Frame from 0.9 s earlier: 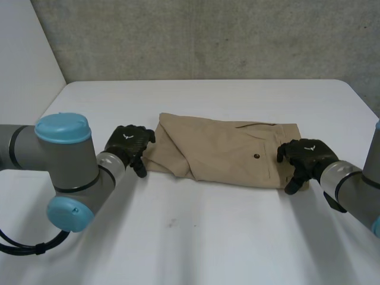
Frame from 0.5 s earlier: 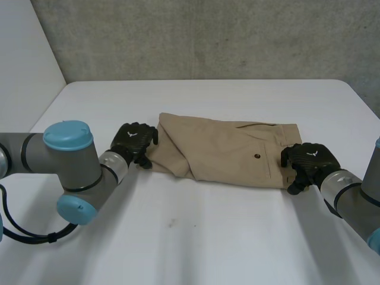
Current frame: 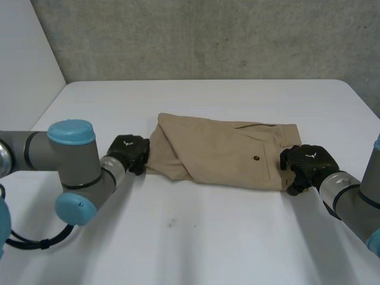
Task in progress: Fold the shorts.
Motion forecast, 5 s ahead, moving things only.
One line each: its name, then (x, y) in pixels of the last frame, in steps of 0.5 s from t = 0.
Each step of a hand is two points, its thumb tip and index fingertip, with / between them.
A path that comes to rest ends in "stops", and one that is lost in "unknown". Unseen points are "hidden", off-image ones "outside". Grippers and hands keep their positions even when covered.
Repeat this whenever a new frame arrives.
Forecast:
tan shorts: (226, 154) (225, 154) (223, 154) (221, 155) (219, 155) (218, 156) (218, 156) (218, 156) (217, 156) (217, 156) (199, 155)
left robot hand: (141, 172)/(146, 162) (135, 172)/(145, 141) (132, 172)/(140, 149) (130, 172)/(136, 157) (129, 178)/(133, 166) (138, 169)/(144, 149) (144, 154)/(148, 132) (140, 153)/(143, 140) (126, 172)/(128, 163) (122, 182)/(126, 153) (112, 162)/(115, 129)
right robot hand: (290, 192)/(283, 169) (290, 192)/(283, 169) (290, 193)/(283, 170) (291, 193)/(283, 170) (291, 193)/(283, 170) (291, 194)/(284, 170) (292, 192)/(284, 170) (292, 193)/(284, 170) (292, 193)/(284, 170) (295, 184)/(292, 175) (208, 187)/(194, 174)

